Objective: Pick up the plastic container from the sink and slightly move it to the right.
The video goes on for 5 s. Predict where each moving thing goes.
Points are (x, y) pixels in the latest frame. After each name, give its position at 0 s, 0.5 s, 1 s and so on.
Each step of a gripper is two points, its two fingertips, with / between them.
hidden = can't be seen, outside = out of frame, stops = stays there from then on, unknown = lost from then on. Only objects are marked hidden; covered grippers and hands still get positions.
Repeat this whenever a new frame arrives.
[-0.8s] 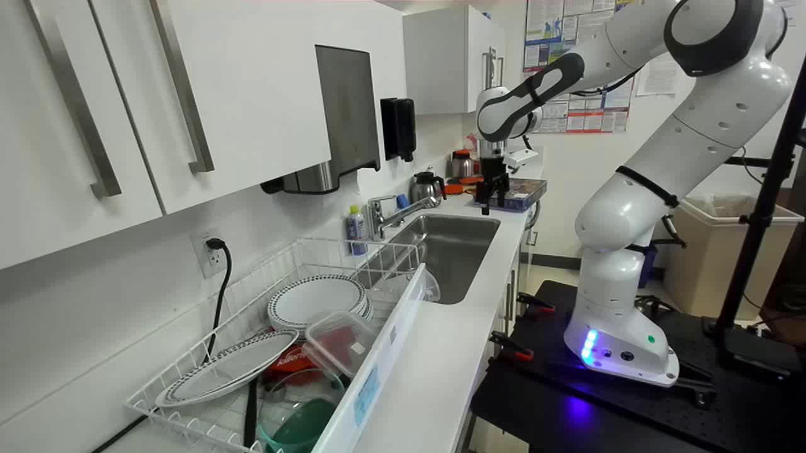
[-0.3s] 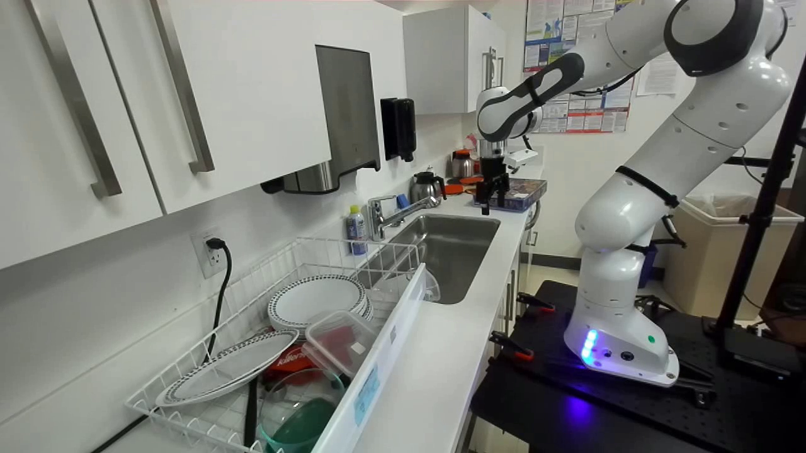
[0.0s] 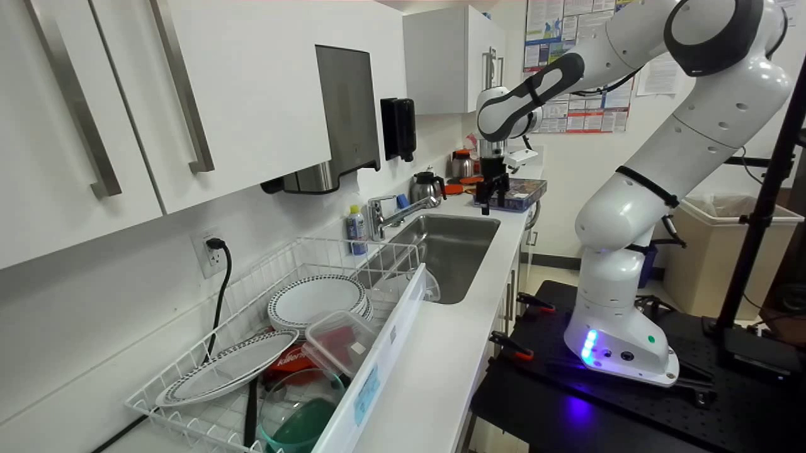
gripper: (499, 207)/(485, 214) (497, 209)/(483, 217) (481, 229)/(465, 234) (479, 230)/(464, 235) (471, 237)/(455, 242) (448, 257)/(435, 259) (446, 264)/(433, 263) (441, 272)/(426, 267) (434, 282)/(419, 274) (422, 283)/(413, 275) (416, 277)/(415, 276)

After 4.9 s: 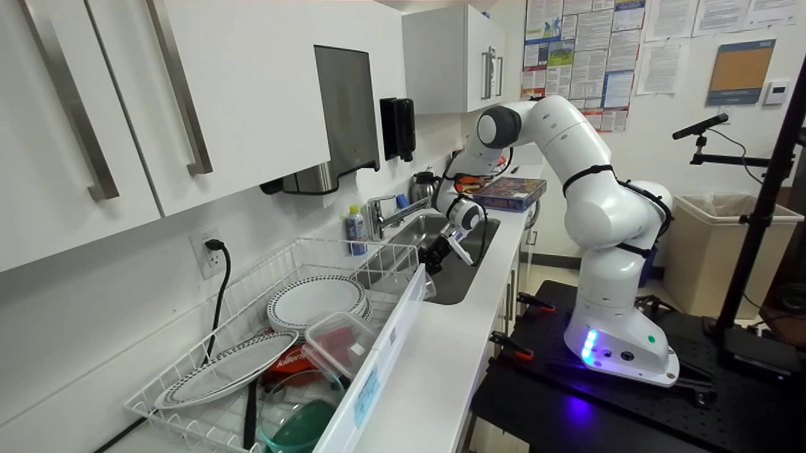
clear plastic container: (412, 283) (415, 272) (418, 262) (435, 245) (438, 237) (440, 239) (440, 242) (440, 242) stops
gripper: (418, 279)/(415, 276) (414, 272)/(413, 271) (425, 250)/(423, 249) (439, 235)/(438, 234) (446, 226)/(444, 225) (445, 232)/(443, 231) (449, 230)/(447, 229) (450, 234)/(445, 229) (463, 241)/(448, 230) (472, 231)/(456, 221) (476, 220)/(462, 212)

